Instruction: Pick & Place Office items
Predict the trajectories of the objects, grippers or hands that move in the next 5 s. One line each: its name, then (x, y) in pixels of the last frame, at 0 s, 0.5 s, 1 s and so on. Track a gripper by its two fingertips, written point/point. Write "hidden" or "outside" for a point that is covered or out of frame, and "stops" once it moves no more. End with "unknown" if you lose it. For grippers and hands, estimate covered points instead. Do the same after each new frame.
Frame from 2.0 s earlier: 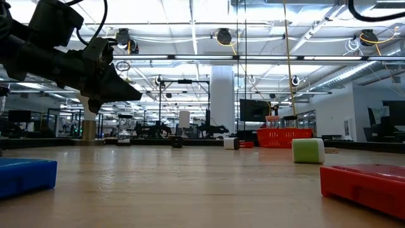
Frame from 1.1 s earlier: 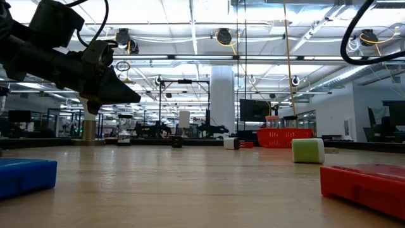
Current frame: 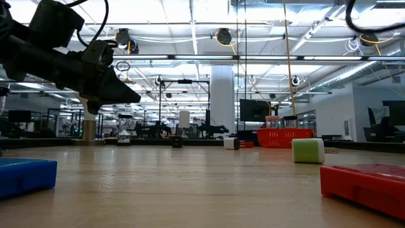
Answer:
purple charger plug: hidden (401, 74) (344, 105) (288, 135) (276, 143) (275, 144) (275, 144) (275, 144) (275, 144) hidden hidden
robot's left gripper: (141, 98)/(141, 98) (141, 98)/(141, 98) (141, 98)/(141, 98) (140, 100)/(141, 99) (140, 100)/(140, 99) (139, 100)/(139, 99) (138, 101)/(139, 100) (138, 101)/(139, 100) (138, 101)/(138, 101) (137, 101)/(137, 100) (135, 107)/(135, 106)
robot's right gripper: outside outside (274, 108)/(275, 109) (272, 128)/(273, 128) (269, 126)/(273, 128) (278, 102)/(284, 106) (268, 111)/(284, 115) (267, 138)/(285, 138) (272, 143)/(282, 143) (350, 71)/(361, 74) outside

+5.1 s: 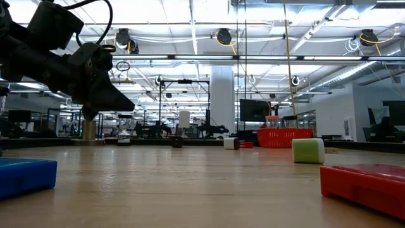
robot's left gripper: (135, 107)/(135, 106) (135, 107)/(135, 106) (135, 107)/(135, 106) (135, 107)/(135, 106) (134, 108)/(134, 107) (134, 107)/(134, 107) (134, 107)/(134, 107) (137, 101)/(137, 100) (141, 72)/(142, 71) (140, 81)/(140, 80) (121, 83)/(121, 82)
robot's right gripper: outside outside outside outside outside outside outside outside (307, 72)/(308, 73) (239, 75)/(240, 76) (247, 95)/(248, 95)

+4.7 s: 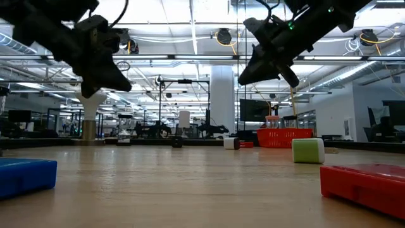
robot's left gripper: (132, 88)/(132, 87) (123, 86)/(124, 85) (88, 47)/(90, 45) outside outside/(60, 131) outside/(17, 175) outside/(19, 110) outside outside outside outside
robot's right gripper: (239, 82)/(240, 83) (248, 96)/(249, 97) (248, 97)/(248, 97) (257, 109)/(257, 110) (259, 105)/(259, 105) (257, 101)/(257, 101) (257, 101)/(257, 101) (257, 101)/(257, 101) (246, 89)/(247, 89) (243, 84)/(243, 85) (243, 84)/(243, 85)

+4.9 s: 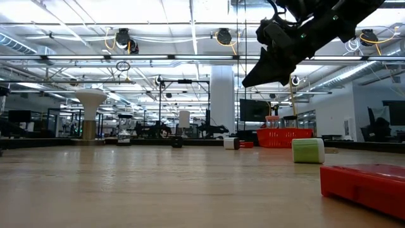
green charger plug: (308, 151) (308, 151) (308, 151) (308, 151) (308, 151) (308, 151) (308, 151) (304, 151) (301, 151) stops
robot's left gripper: outside outside outside (110, 15)/(111, 13) (142, 42)/(142, 42) (142, 83)/(142, 82) (143, 102)/(143, 102) (149, 107)/(149, 107) (148, 106)/(149, 105) (147, 104)/(148, 103) (146, 103)/(146, 102)
robot's right gripper: (243, 84)/(244, 85) (243, 84)/(243, 85) (243, 84)/(243, 85) (239, 79)/(239, 79) (248, 66)/(248, 66) (248, 63)/(248, 63) (294, 73)/(301, 80) (334, 125)/(333, 133) (332, 140)/(326, 144) (324, 164)/(320, 164) (323, 156)/(317, 156)

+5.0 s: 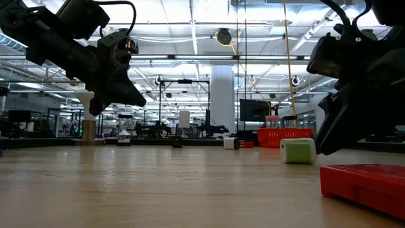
green charger plug: (298, 151) (308, 148) (330, 136) (375, 116) (381, 139) (378, 143) (376, 147) stops
robot's left gripper: (146, 103)/(146, 102) (145, 103)/(146, 102) (145, 103)/(145, 102) (146, 103)/(146, 102) (146, 103)/(146, 102) (146, 103)/(146, 102) (145, 104)/(146, 103) (145, 104)/(146, 103) (147, 105)/(147, 104) (167, 71)/(167, 70) (174, 90)/(174, 90)
robot's right gripper: (323, 156)/(317, 156) (321, 155)/(316, 154) (347, 131)/(345, 134) (394, 105)/(399, 106) (389, 124)/(393, 125) (379, 130)/(384, 131) (371, 124)/(386, 127) (329, 105)/(333, 109) (276, 69)/(276, 69) (302, 75)/(302, 75) (360, 98)/(357, 105)

